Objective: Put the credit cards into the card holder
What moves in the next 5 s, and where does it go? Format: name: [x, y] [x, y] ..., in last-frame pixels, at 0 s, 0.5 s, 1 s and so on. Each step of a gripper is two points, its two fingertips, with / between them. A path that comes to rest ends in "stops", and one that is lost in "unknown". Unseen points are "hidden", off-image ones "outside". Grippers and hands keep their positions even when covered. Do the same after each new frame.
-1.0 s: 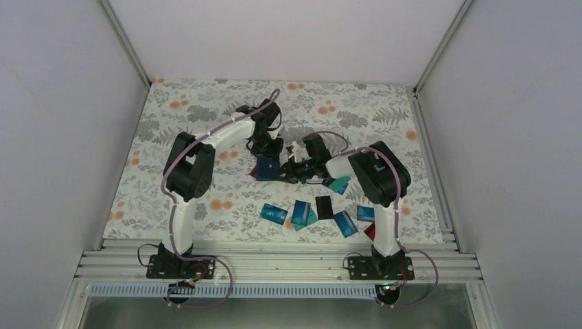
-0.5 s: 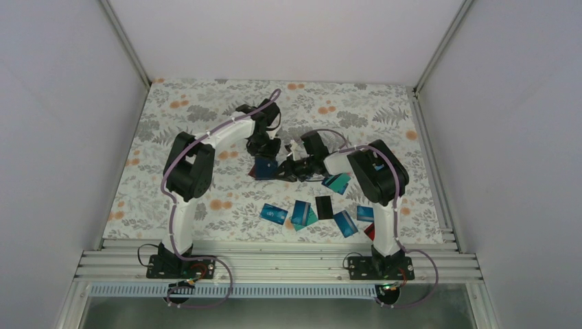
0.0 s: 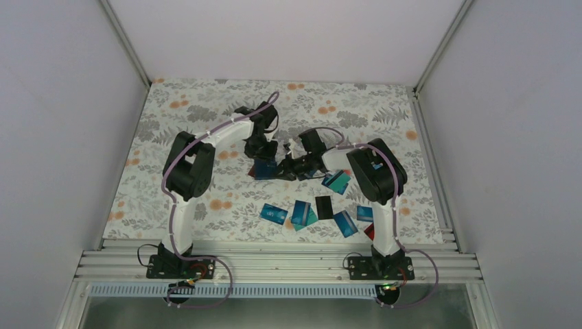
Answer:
dark blue card holder: [265, 168] [264, 168] [263, 168] [262, 168] [261, 167] [261, 167] [260, 166] [251, 161] stops
robot's left gripper: [269, 162]/[269, 162] [269, 164]/[269, 164] [266, 163]/[266, 163] [264, 163]/[265, 163] [262, 162]/[263, 162] [259, 162]/[260, 162] [259, 160]/[265, 160] [243, 152]/[261, 153] [206, 121]/[235, 123] [181, 136]/[210, 136] [181, 146]/[208, 148]
robot's right gripper: [271, 176]/[272, 177] [271, 176]/[272, 177] [270, 176]/[271, 176] [270, 175]/[271, 176] [269, 175]/[270, 175] [269, 175]/[270, 175] [270, 172]/[271, 172] [273, 164]/[277, 165] [287, 125]/[309, 126] [338, 108]/[366, 111] [349, 149]/[377, 147]

